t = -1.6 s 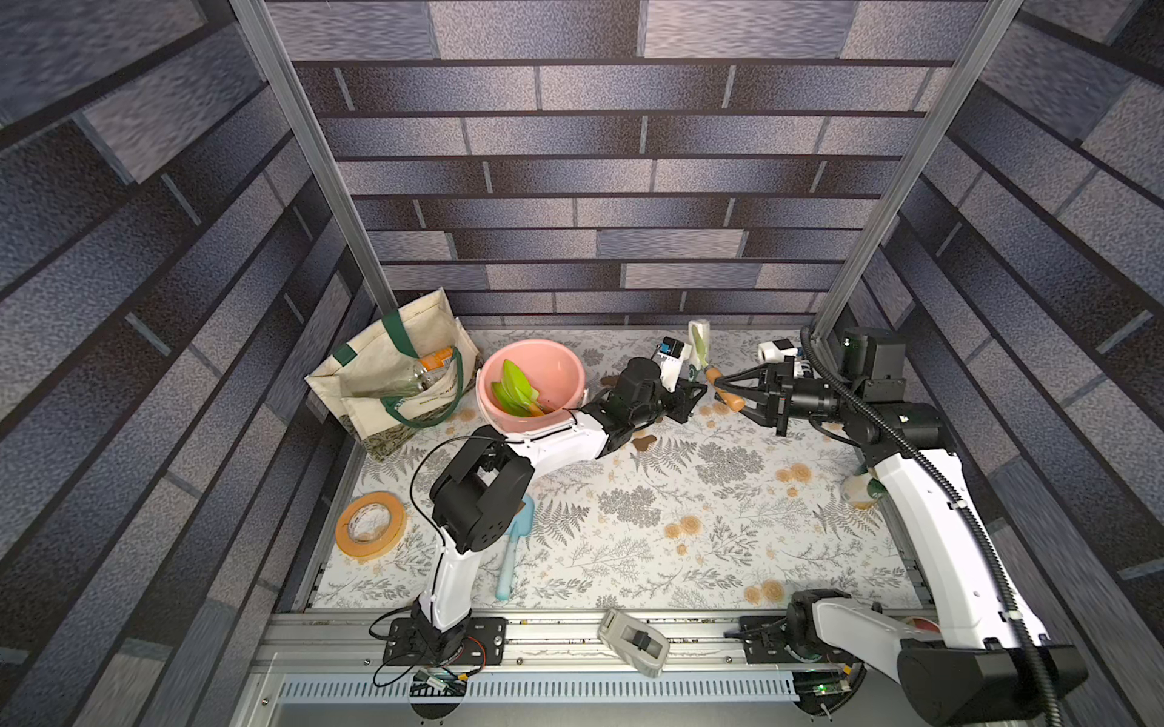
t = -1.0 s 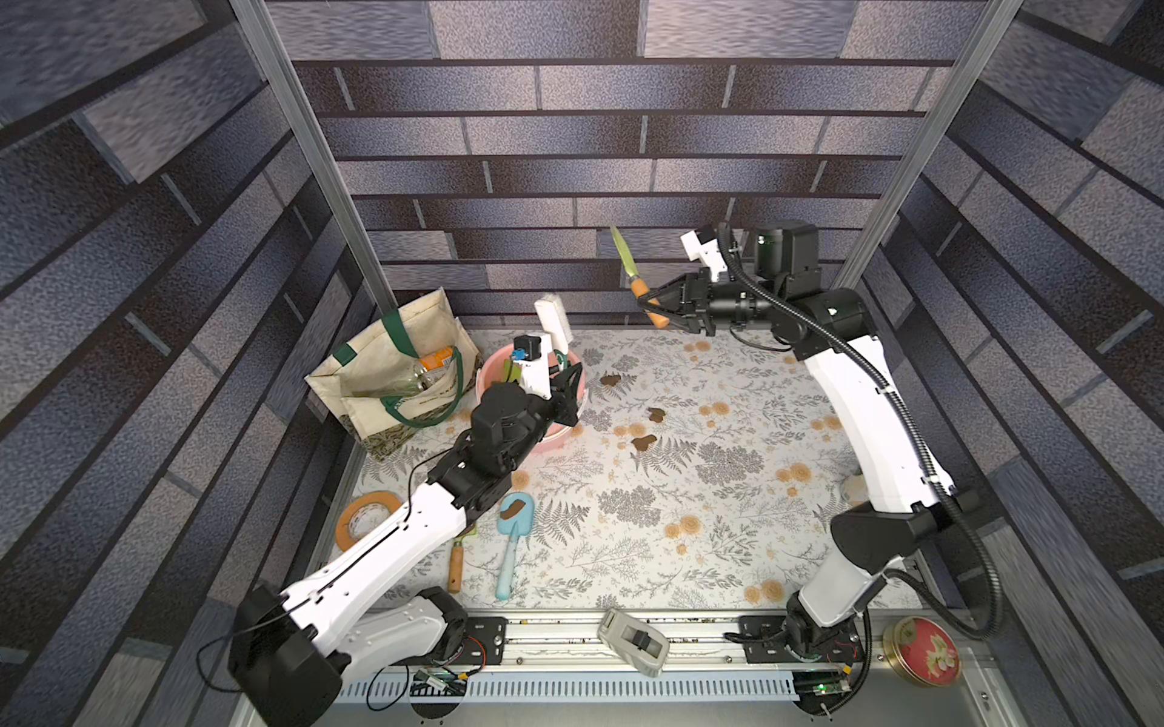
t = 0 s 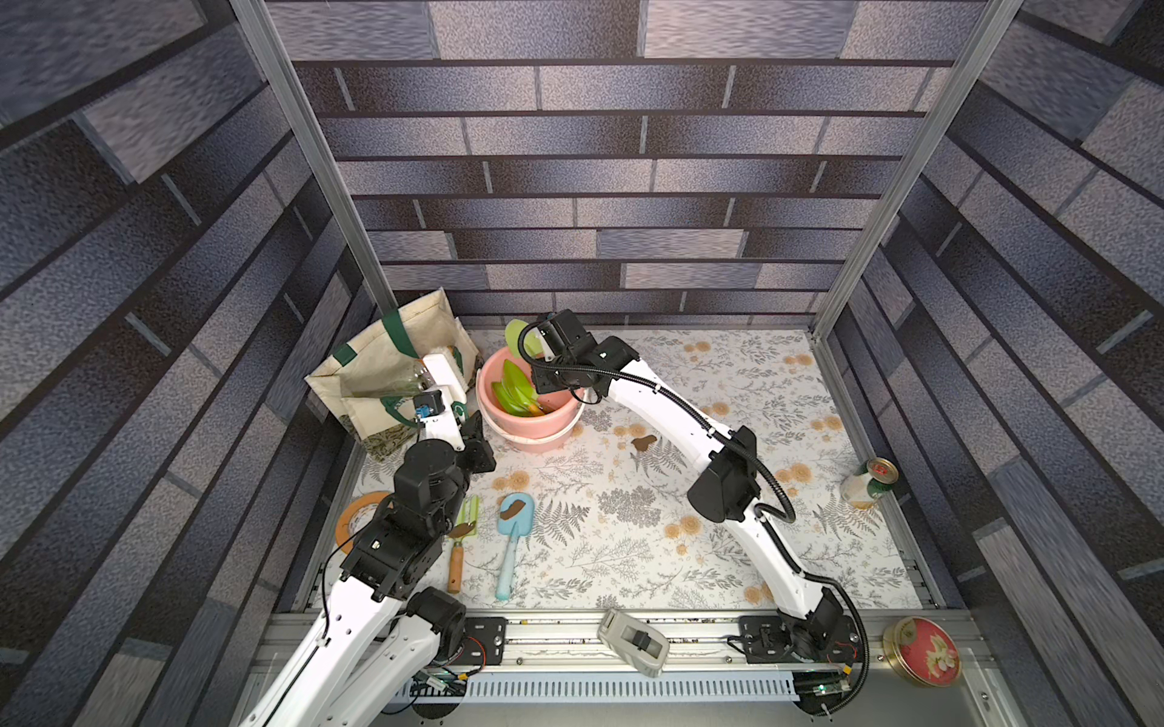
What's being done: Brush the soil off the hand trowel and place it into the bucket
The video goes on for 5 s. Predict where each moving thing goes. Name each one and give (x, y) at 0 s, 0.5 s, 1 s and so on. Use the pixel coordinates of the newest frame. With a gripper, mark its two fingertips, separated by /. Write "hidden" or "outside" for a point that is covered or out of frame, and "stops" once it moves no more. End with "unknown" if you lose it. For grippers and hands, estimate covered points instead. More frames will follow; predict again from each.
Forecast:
green trowel with wooden handle: (529, 356) (532, 370) (534, 383) stops
light blue trowel: (513, 542) (513, 542) (513, 542) (513, 542) (513, 542) (513, 542) (513, 542) (513, 543) (514, 547) (543, 537) (613, 508)
white brush with green handle: (453, 394) (454, 396) (454, 397) (428, 410) (413, 419) (405, 428) (388, 442) (376, 451) (372, 453) (400, 449) (477, 434)
robot's left gripper: (470, 416)/(480, 415) (476, 420)/(486, 419) (476, 420)/(486, 419) (449, 434)/(459, 431) (435, 441)/(446, 438) (431, 446)/(442, 443) (424, 454)/(434, 451) (417, 463)/(427, 460) (412, 465)/(421, 463) (417, 467)/(427, 465) (479, 453)/(489, 452)
robot's right gripper: (534, 377)/(543, 375) (533, 383)/(546, 381) (523, 375)/(540, 370) (509, 381)/(529, 374) (524, 466)/(549, 461) (504, 522)/(529, 522) (493, 556)/(519, 557) (497, 566)/(522, 565) (504, 571)/(521, 569) (527, 568)/(537, 565) (583, 524)/(593, 519)

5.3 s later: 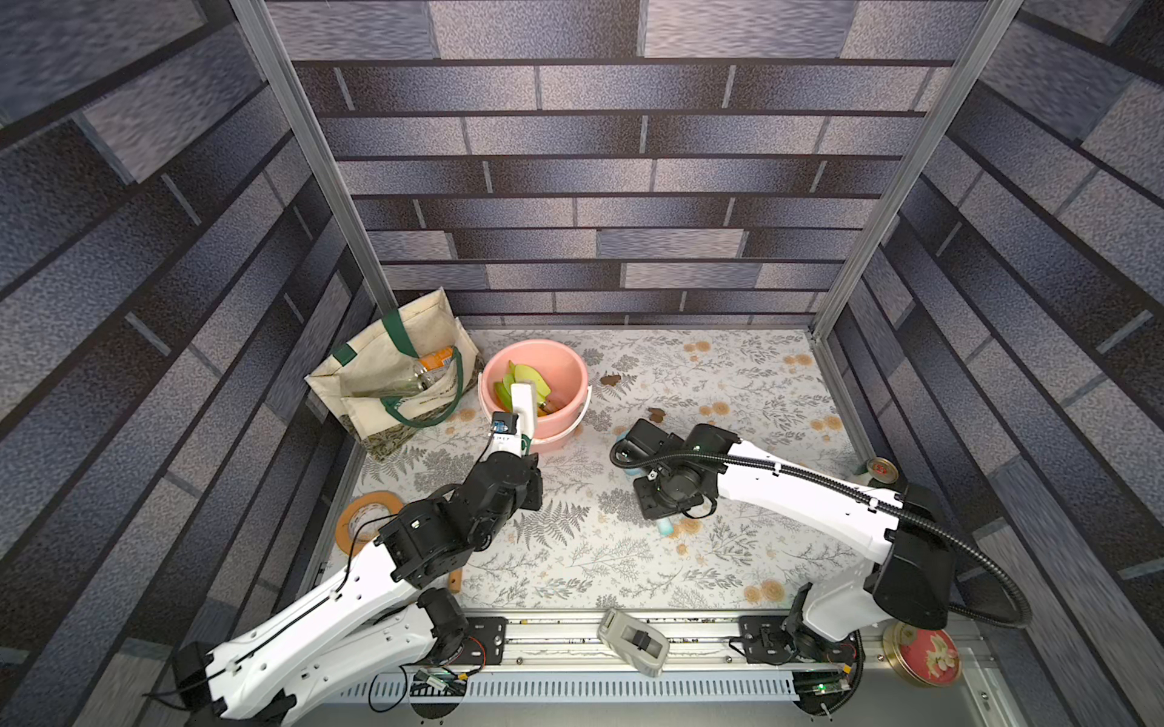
light blue trowel: (655, 491) (666, 491) (667, 491) (672, 489) (681, 490) (677, 500) (677, 498) (686, 498) stops
white brush with green handle: (524, 425) (604, 463) (628, 494) (631, 496) (630, 486) (628, 473) (626, 471) (634, 488) (637, 495) (640, 482) (640, 464)
robot's left gripper: (527, 457)/(537, 458) (590, 493)/(598, 497) (612, 517)/(620, 522) (630, 527)/(637, 532) (624, 512)/(632, 516) (619, 496)/(627, 499) (625, 498)/(633, 502) (633, 520)/(641, 523) (636, 529)/(643, 533) (639, 522)/(647, 525) (639, 495)/(647, 498)
robot's right gripper: (648, 508)/(658, 505) (670, 507)/(679, 504) (673, 511)/(682, 507) (675, 508)/(684, 503) (684, 506)/(694, 502) (689, 521)/(698, 516) stops

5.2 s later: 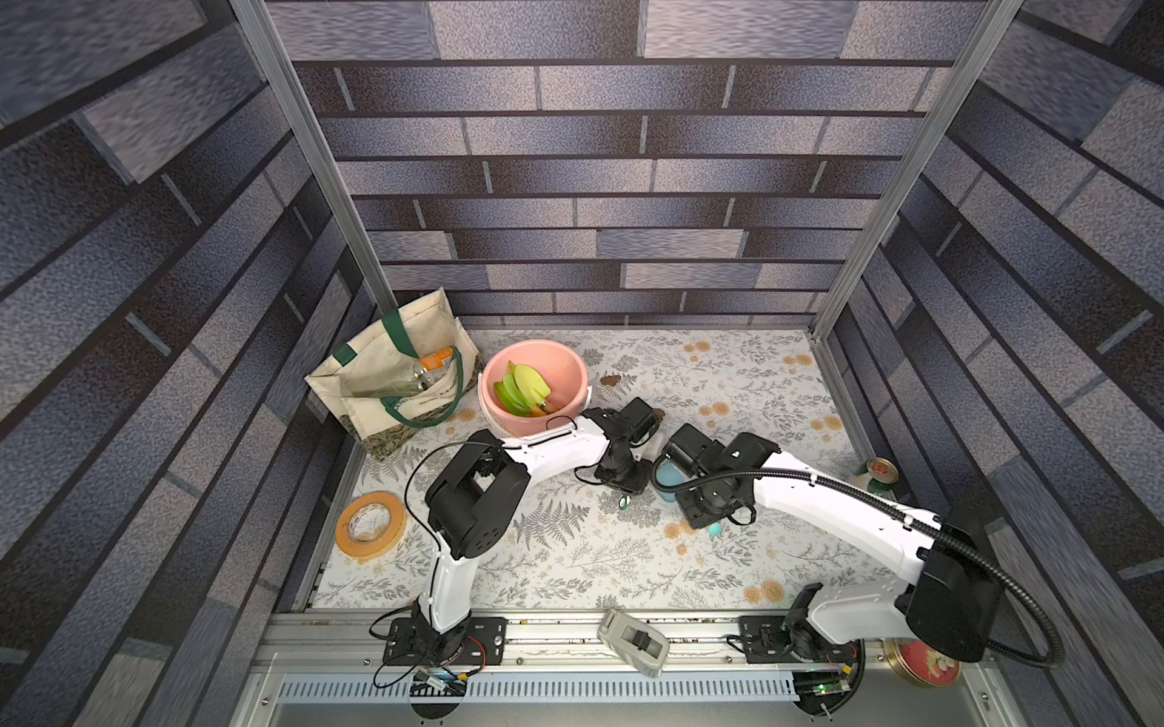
light blue trowel: (686, 494) (689, 496) (689, 498) (689, 499) (685, 499) (675, 494) (675, 489) (665, 453) (658, 407) (677, 397) (686, 377)
white brush with green handle: (637, 460) (644, 483) (639, 469) (635, 455) (629, 442) (624, 440) (625, 440) (615, 414) (604, 380) (622, 388) (641, 389)
robot's left gripper: (634, 490)/(641, 493) (645, 515)/(653, 518) (643, 508)/(651, 510) (627, 481)/(635, 483) (621, 463)/(629, 465) (618, 463)/(626, 465) (620, 461)/(627, 463) (613, 449)/(621, 451) (604, 411)/(612, 413) (627, 424)/(635, 427) (645, 416)/(652, 419)
robot's right gripper: (693, 515)/(703, 510) (694, 512)/(704, 508) (694, 505)/(703, 500) (695, 505)/(705, 501) (688, 519)/(698, 516) (681, 519)/(690, 517) (678, 524)/(694, 520) (673, 509)/(683, 507) (656, 430)/(664, 433) (670, 416)/(673, 423) (688, 389)/(688, 397)

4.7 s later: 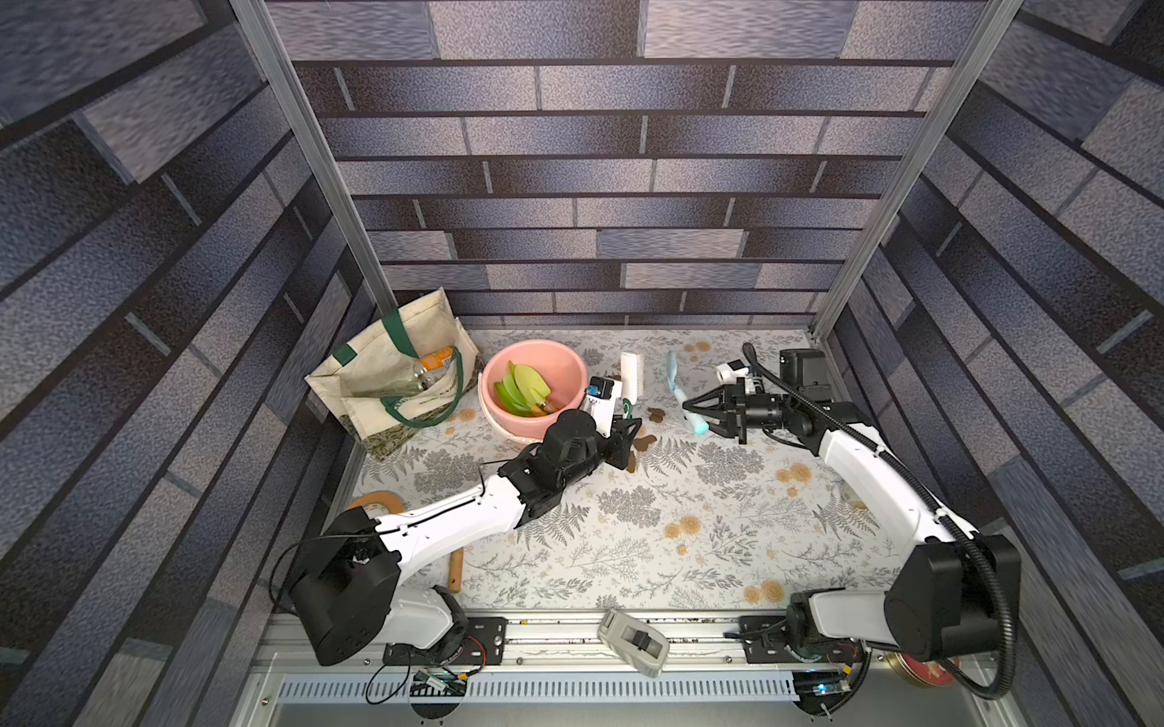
light blue trowel: (684, 393) (687, 367) (689, 369) (694, 373) stops
white brush with green handle: (629, 391) (649, 387) (657, 380) (661, 367) (658, 362) (653, 366) (662, 372) (663, 361) (659, 362) (659, 365) (670, 359)
robot's left gripper: (631, 418)/(639, 421) (653, 414)/(660, 418) (660, 405)/(667, 410) (670, 388)/(676, 393) (660, 384)/(666, 387) (661, 391)/(668, 395) (667, 401)/(672, 406) (669, 392)/(675, 397) (646, 393)/(652, 397) (652, 397)/(658, 402) (672, 399)/(677, 405)
robot's right gripper: (683, 408)/(684, 416) (691, 382)/(691, 391) stops

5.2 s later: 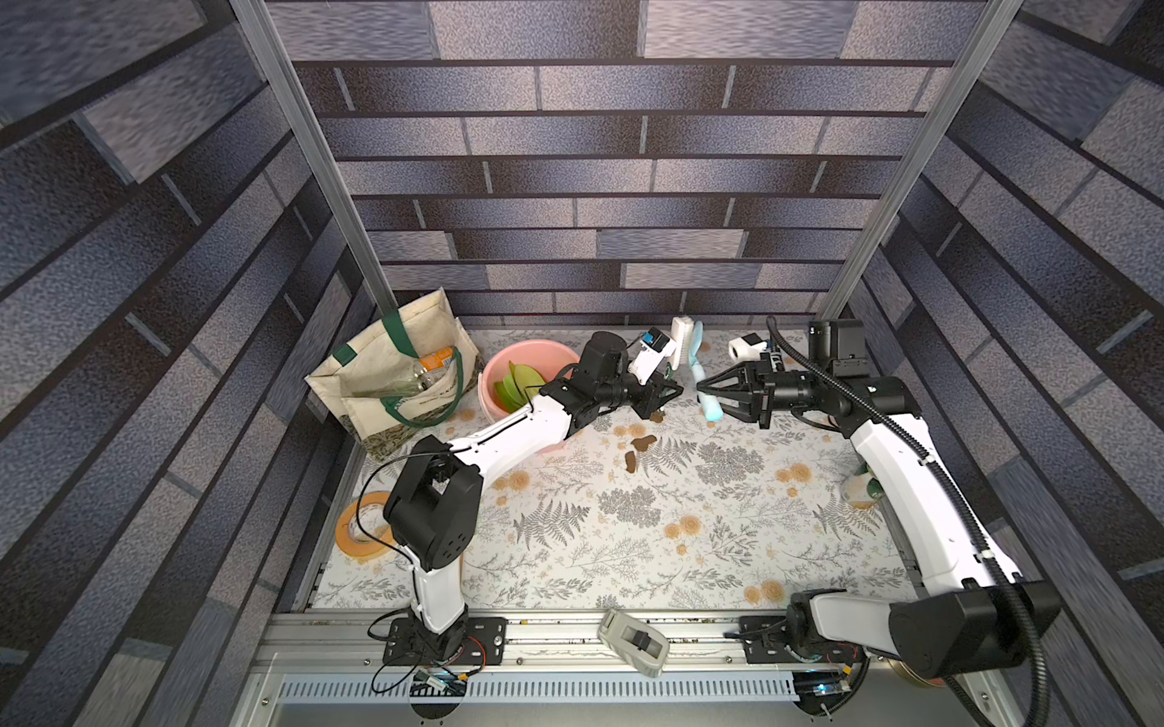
light blue trowel: (704, 371) (694, 352) (669, 305) (588, 312) (539, 346) (531, 366) (540, 382) stops
white brush with green handle: (675, 356) (656, 353) (604, 351) (517, 373) (475, 379) (477, 382) (474, 385) (460, 397) (420, 429) (433, 428) (481, 405)
robot's left gripper: (677, 386)/(682, 391) (666, 379)/(671, 383) (604, 384)/(611, 388) (510, 398)/(519, 400) (488, 410)/(498, 410) (489, 413)/(498, 413) (487, 416)/(496, 416) (479, 429)/(488, 428) (436, 463)/(444, 458) (433, 480)/(441, 474) (483, 445)/(490, 441)
robot's right gripper: (697, 389)/(698, 398) (699, 386)/(700, 395) (663, 333)/(666, 339) (582, 341)/(590, 341) (536, 384)/(545, 382) (531, 387)/(544, 384) (521, 353)/(538, 350) (513, 344)/(534, 338) (544, 350)/(574, 341) (561, 374)/(593, 364) (557, 369)/(591, 358)

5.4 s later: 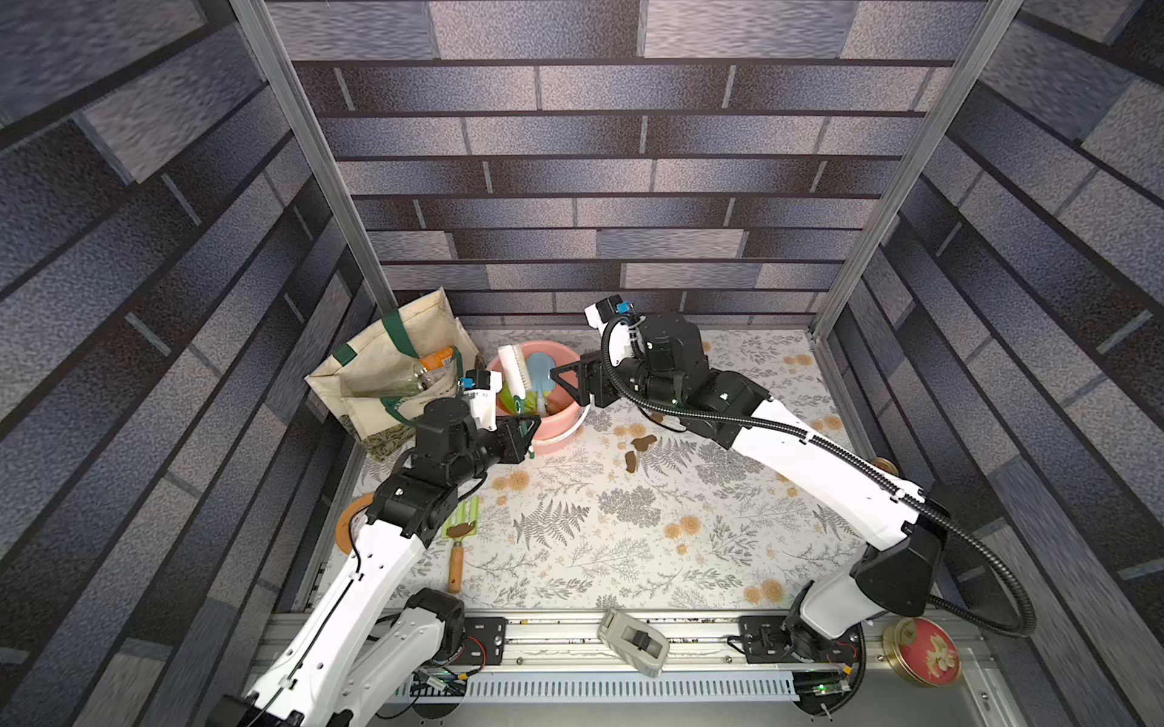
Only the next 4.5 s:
white brush with green handle: (520, 387) (541, 378) (559, 371) (564, 370) (568, 369) (607, 350) (631, 357) (638, 358) (630, 364) (626, 369)
green hand fork with wooden handle: (458, 540) (458, 540) (458, 540) (458, 540) (458, 540) (458, 540) (458, 540) (458, 540) (471, 535) (482, 533)
robot's left gripper: (531, 420)/(538, 420) (554, 408)/(561, 409) (564, 401)/(572, 403) (574, 401)/(582, 403) (554, 396)/(581, 400) (453, 453)/(492, 437) (428, 563)/(454, 529) (446, 564)/(470, 531) (467, 556)/(490, 530) (469, 558)/(487, 545)
robot's right gripper: (552, 373)/(580, 360) (549, 382)/(574, 370) (550, 382)/(570, 379) (551, 382)/(561, 382) (557, 376)/(561, 376) (596, 347)/(600, 347) (624, 361)/(628, 361) (630, 360)/(634, 360) (621, 368)/(625, 368) (620, 370)/(624, 371)

